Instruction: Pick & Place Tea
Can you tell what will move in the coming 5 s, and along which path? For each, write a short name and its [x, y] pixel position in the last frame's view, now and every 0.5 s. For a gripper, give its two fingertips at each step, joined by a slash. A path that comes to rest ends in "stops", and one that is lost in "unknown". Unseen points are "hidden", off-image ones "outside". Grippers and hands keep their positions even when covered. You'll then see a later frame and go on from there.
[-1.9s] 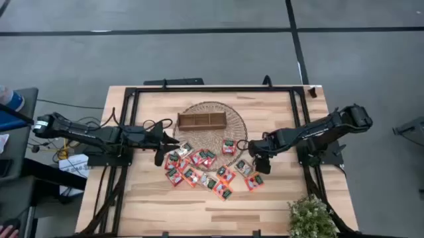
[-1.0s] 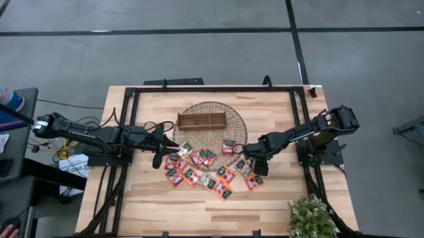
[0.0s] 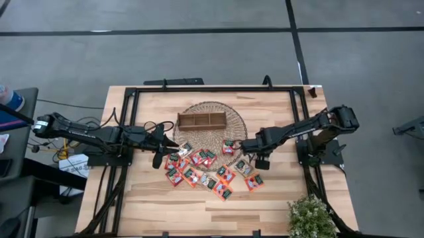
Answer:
beige tea packet: [254, 155] [233, 130] hidden hidden hidden hidden hidden hidden [218, 114] stops
robot's right gripper: [261, 150]/[261, 150] [236, 116]/[236, 116] [215, 109]/[215, 109] [216, 107]/[216, 107] [218, 110]/[218, 110] [218, 110]/[218, 109] [218, 111]/[218, 109] [223, 102]/[223, 97] [239, 139]/[238, 133] [245, 162]/[243, 157] [246, 162]/[243, 155]

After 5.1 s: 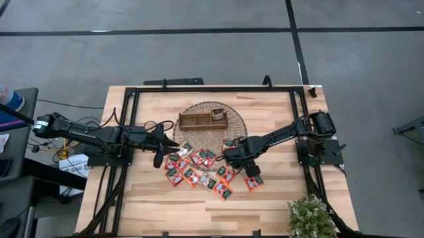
beige tea packet: [244, 168] [244, 168] [243, 168] hidden [238, 165] [235, 163] hidden [217, 116] stops
robot's right gripper: [244, 163]/[241, 156] [246, 163]/[243, 157] [246, 165]/[243, 158] [243, 168]/[239, 162] [242, 165]/[240, 163] [242, 162]/[242, 162] [214, 126]/[214, 126] [218, 105]/[218, 105] [218, 109]/[218, 109] stops

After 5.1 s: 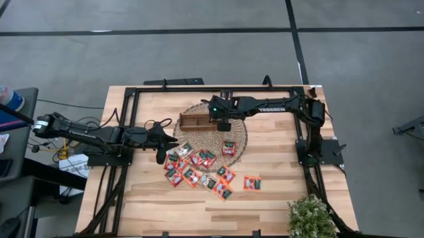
beige tea packet: [184, 149] [184, 149] [184, 149] [184, 149] [184, 149] [184, 149] [185, 150] [187, 151] [192, 153] [201, 150] [207, 149]
robot's left gripper: [178, 141]/[179, 144] [178, 141]/[179, 144] [181, 140]/[182, 144] [188, 144]/[189, 148] [183, 143]/[184, 147] [185, 142]/[187, 145] [186, 145]/[188, 148] [186, 146]/[186, 146] [194, 147]/[194, 147] [202, 144]/[202, 144] [208, 143]/[208, 143]
robot's right gripper: [219, 111]/[219, 109] [219, 108]/[219, 106] [229, 112]/[230, 109] [235, 124]/[235, 121] [236, 120]/[237, 117] [235, 121]/[236, 118] [235, 123]/[235, 120] [235, 123]/[235, 120] [234, 123]/[235, 120] [227, 127]/[228, 124] [222, 147]/[221, 141]

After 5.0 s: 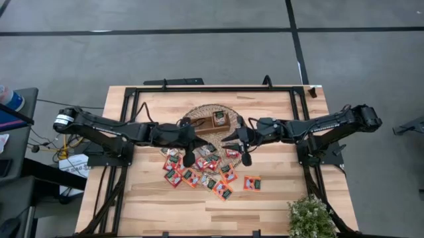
beige tea packet: [207, 149] [212, 145] [212, 144] [211, 145] [214, 143] [225, 118] [222, 119] stops
robot's left gripper: [208, 143]/[208, 143] [212, 138]/[212, 138] [212, 137]/[212, 137] [212, 138]/[212, 138] [209, 143]/[209, 150] [192, 143]/[193, 150] [188, 146]/[189, 153] [188, 148]/[189, 154] [188, 148]/[189, 154] [179, 143]/[182, 148] [160, 138]/[165, 142]
robot's right gripper: [222, 147]/[221, 141] [219, 150]/[218, 139] [217, 147]/[216, 141] [217, 147]/[217, 147] [219, 139]/[219, 139] [231, 117]/[231, 117] [224, 117]/[224, 117] [223, 116]/[223, 116] [223, 116]/[223, 112] [226, 111]/[226, 105] [235, 114]/[234, 107]

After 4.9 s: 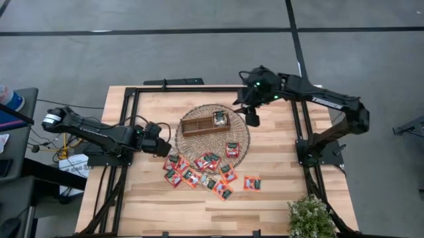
beige tea packet: [169, 151] hidden hidden hidden hidden hidden hidden hidden hidden hidden [180, 148]
robot's left gripper: [158, 137]/[164, 140] [161, 142]/[166, 146] [162, 144]/[167, 149] [160, 145]/[165, 149] [160, 143]/[165, 147] [162, 141]/[166, 145] [163, 141]/[167, 146] [160, 144]/[165, 148] [161, 144]/[165, 147] [168, 145]/[168, 145] [180, 140]/[180, 140]
robot's right gripper: [233, 112]/[233, 106] [236, 119]/[235, 113] [236, 125]/[234, 119] [236, 132]/[234, 126] [236, 132]/[234, 126] [236, 132]/[234, 126] [236, 132]/[234, 126] [236, 133]/[234, 126] [235, 132]/[233, 126] [235, 131]/[233, 126] [230, 131]/[229, 125]

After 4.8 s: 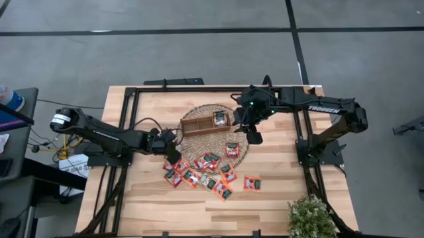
beige tea packet: [175, 149] [187, 147] [198, 146] [201, 149] [201, 149] [203, 151] [212, 137] [219, 125] [221, 120] stops
robot's left gripper: [175, 144]/[175, 144] [191, 137]/[191, 137] [194, 141]/[194, 141] [196, 145]/[196, 145] [198, 146]/[198, 146] [199, 148]/[199, 148] [195, 140]/[197, 146] [184, 131]/[187, 137] [187, 132]/[190, 138] [191, 134]/[193, 140] [191, 134]/[193, 140]
robot's right gripper: [234, 132]/[232, 126] [216, 132]/[216, 127] [202, 145]/[200, 140] [202, 145]/[201, 139] [203, 146]/[202, 140] [201, 148]/[201, 148] [205, 146]/[205, 146] [221, 113]/[221, 113] [220, 111]/[220, 111] [219, 115]/[219, 115] [222, 117]/[222, 117]

